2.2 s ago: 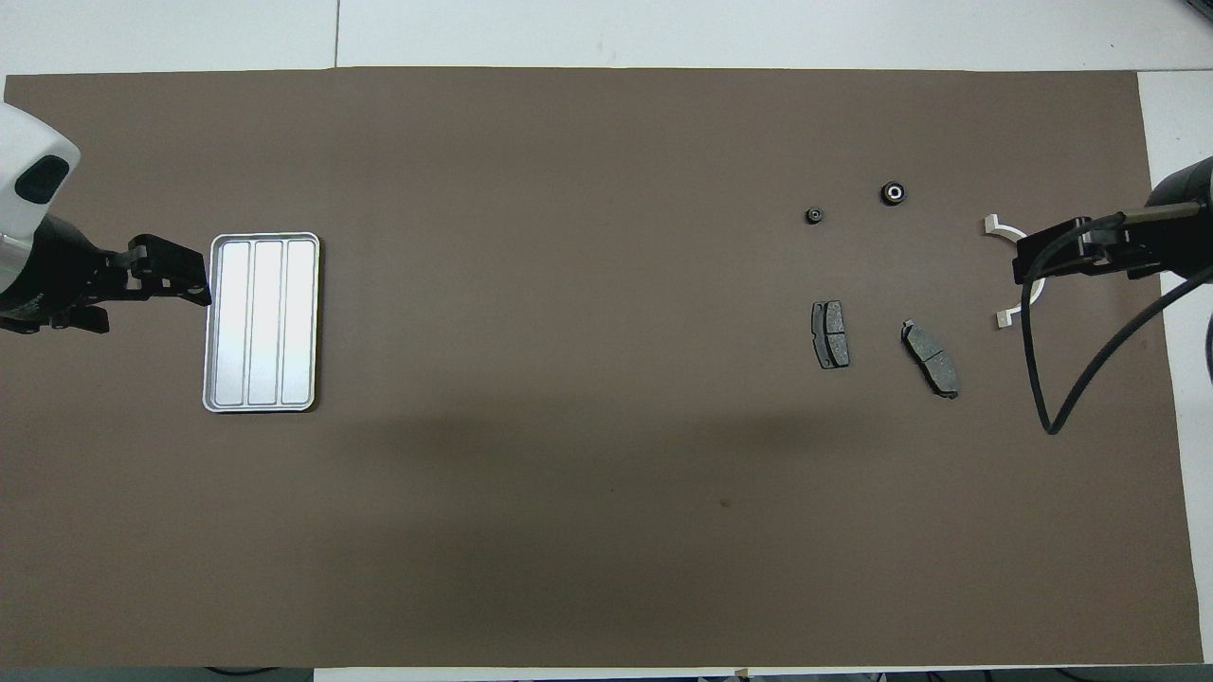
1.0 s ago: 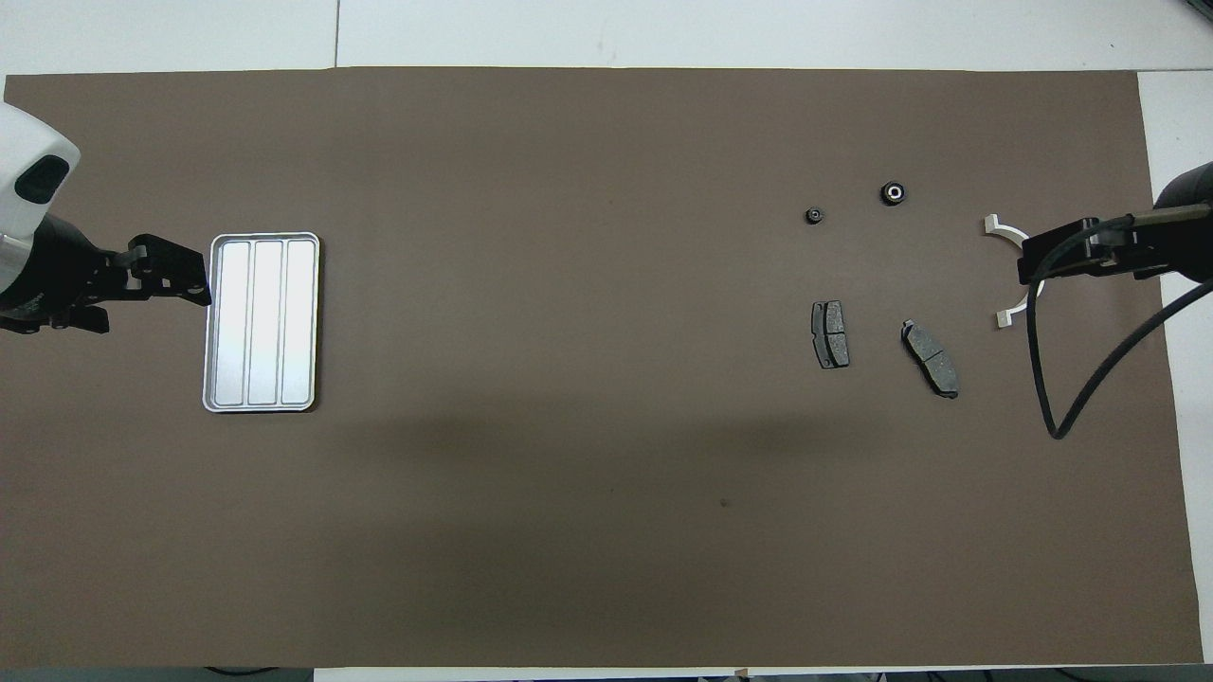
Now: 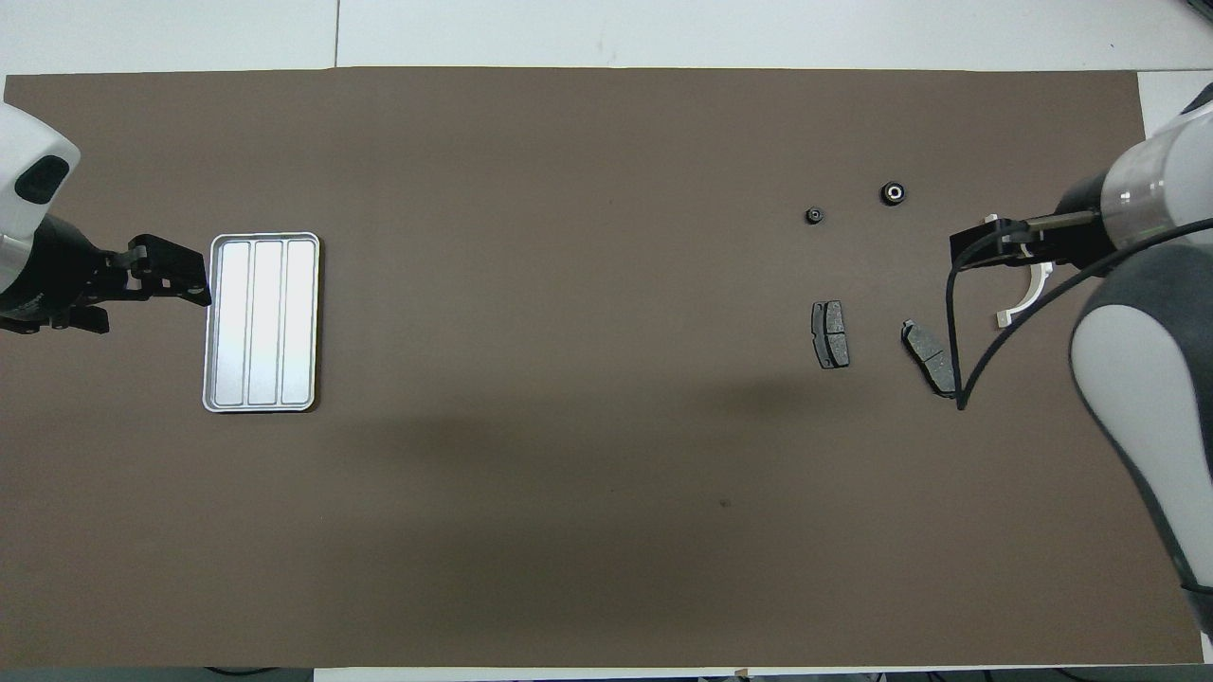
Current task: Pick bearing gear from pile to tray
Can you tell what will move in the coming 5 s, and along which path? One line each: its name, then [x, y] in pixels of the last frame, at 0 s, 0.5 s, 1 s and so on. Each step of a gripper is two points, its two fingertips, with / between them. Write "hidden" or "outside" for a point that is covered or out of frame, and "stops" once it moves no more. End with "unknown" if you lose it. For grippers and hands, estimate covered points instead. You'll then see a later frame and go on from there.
robot's right gripper: [1054, 253]/[958, 260] [921, 244]/[845, 243] [863, 236]/[794, 231] [855, 230]/[790, 228] [853, 221]/[789, 219] [841, 214]/[795, 212] [826, 211]/[810, 210] [828, 213]/[812, 212] [825, 214]/[805, 214] [684, 282]/[662, 275] [557, 329]/[538, 318]

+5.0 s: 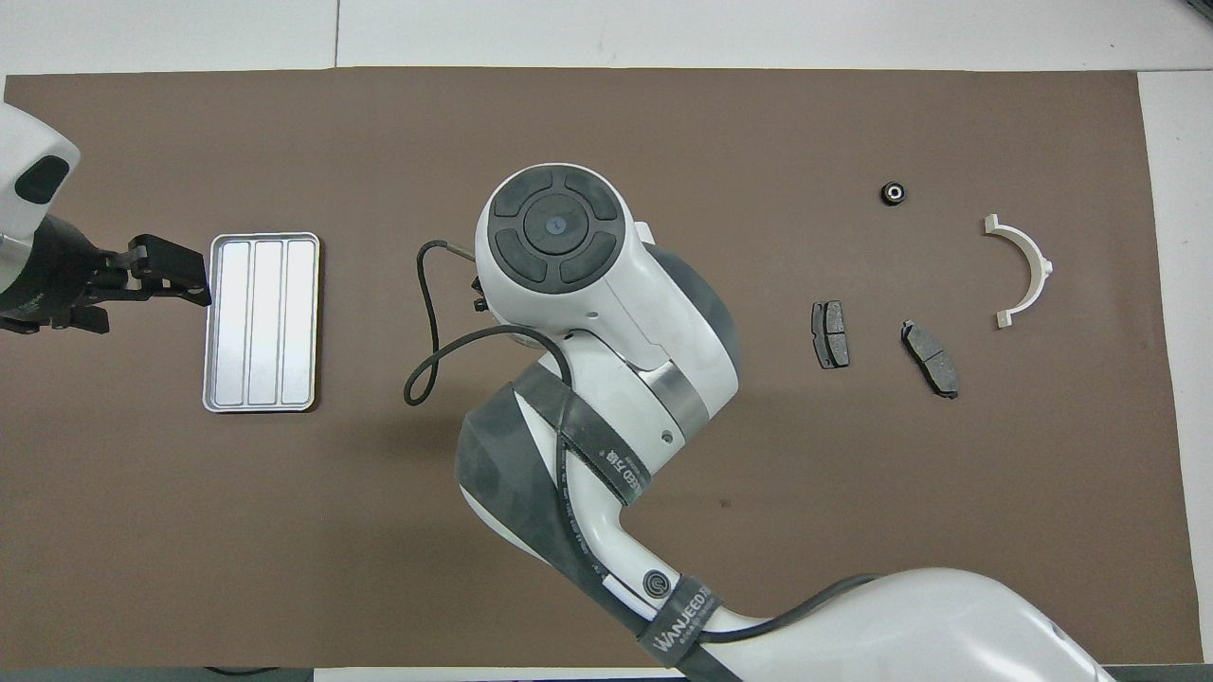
robot's left gripper: [198, 293]/[101, 319] [198, 293]/[101, 319] [198, 293]/[101, 319] [203, 294]/[106, 319] [234, 285]/[140, 301] [292, 274]/[208, 284] [483, 274]/[413, 293] [533, 280]/[473, 301] [529, 307]/[486, 327] [536, 315]/[499, 333] [539, 314]/[503, 332]
robot's right gripper: [554, 330]/[535, 319] [522, 348]/[507, 339] [528, 335]/[513, 327] [531, 335]/[516, 326] [557, 348]/[506, 317] [635, 279]/[568, 250] [863, 176]/[784, 183] [979, 164]/[906, 179] [954, 182]/[890, 193] [925, 191]/[862, 200] [919, 190]/[858, 199]

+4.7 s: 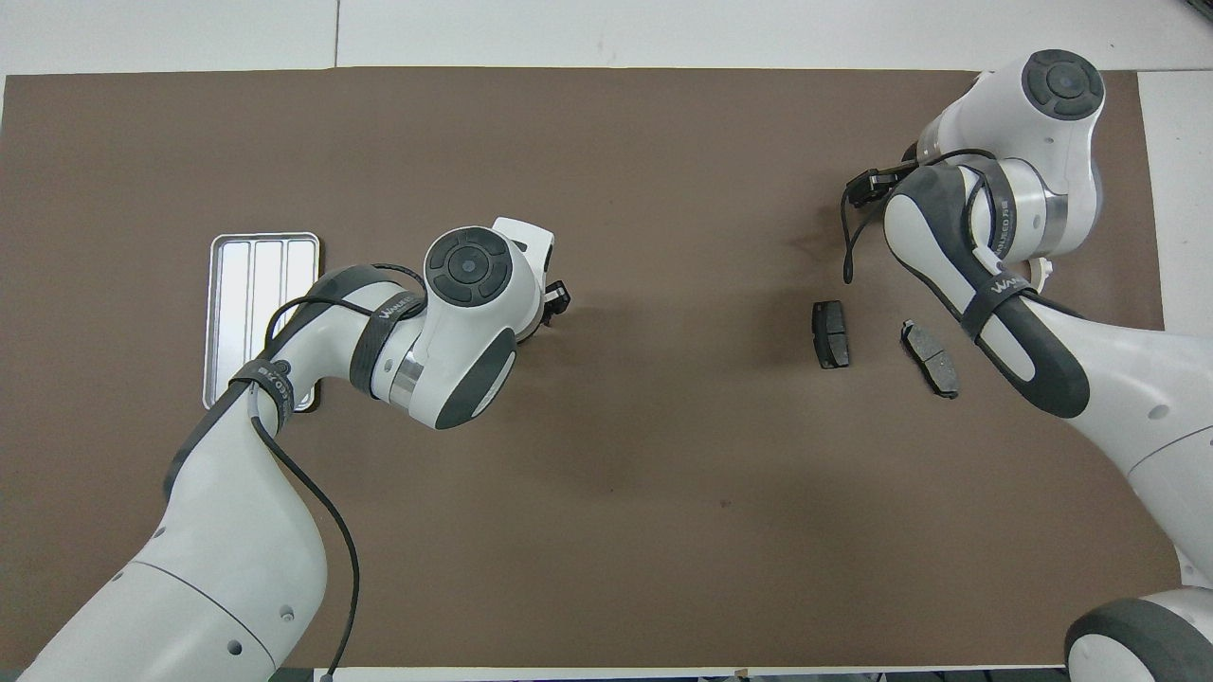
small black bearing gear: hidden hidden hidden hidden [256, 321] [256, 356] [260, 364] [263, 366] [263, 366] [263, 366] hidden
robot's left gripper: [539, 314]/[503, 332] [536, 316]/[504, 333] [525, 325]/[510, 333] [411, 294]/[395, 300] [261, 318]/[243, 319] [262, 351]/[245, 352] [264, 358]/[248, 358] [276, 359]/[244, 360] [282, 329]/[214, 332] [306, 313]/[237, 322] [460, 311]/[394, 330]
robot's right gripper: [921, 191]/[859, 200] [918, 190]/[860, 199] [910, 189]/[872, 195] [902, 189]/[879, 192] [906, 193]/[880, 198] [733, 256]/[701, 249] [555, 329]/[530, 314] [533, 338]/[512, 324] [536, 340]/[515, 327] [588, 305]/[533, 268] [698, 235]/[634, 207]

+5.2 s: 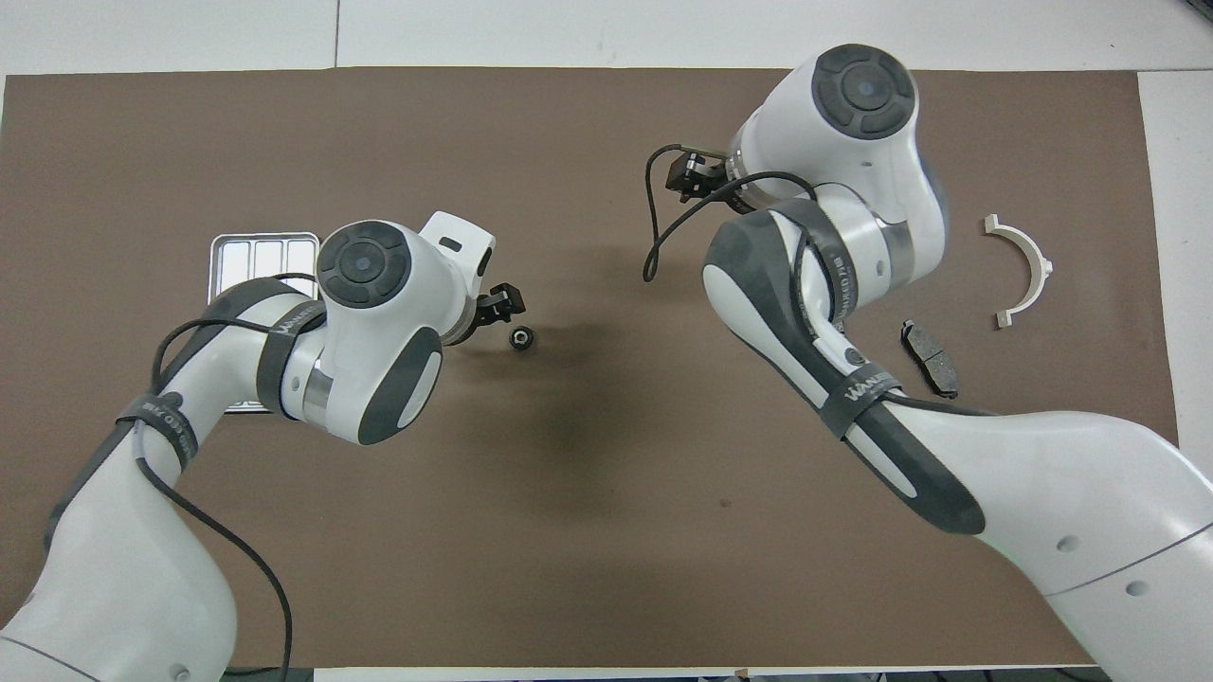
larger black bearing gear with silver centre: [521, 339] [521, 339] hidden hidden hidden [299, 294] [270, 287] stops
robot's left gripper: [502, 310]/[438, 333] [543, 319]/[488, 342] [542, 325]/[494, 348] [541, 323]/[494, 345] [524, 332]/[503, 342] [381, 295]/[355, 303] [258, 280]/[232, 285] [264, 279]/[239, 282] [269, 287]/[245, 290] [276, 281]/[219, 287] [186, 294]/[96, 302]
robot's right gripper: [758, 217]/[689, 196] [912, 180]/[832, 184] [1038, 175]/[949, 195] [1106, 217]/[1006, 240] [1156, 261]/[1050, 281] [1165, 282]/[1059, 300] [1158, 284]/[1053, 303] [1156, 279]/[1051, 297] [1149, 267]/[1044, 283] [1146, 267]/[1042, 283] [1140, 263]/[1035, 278]

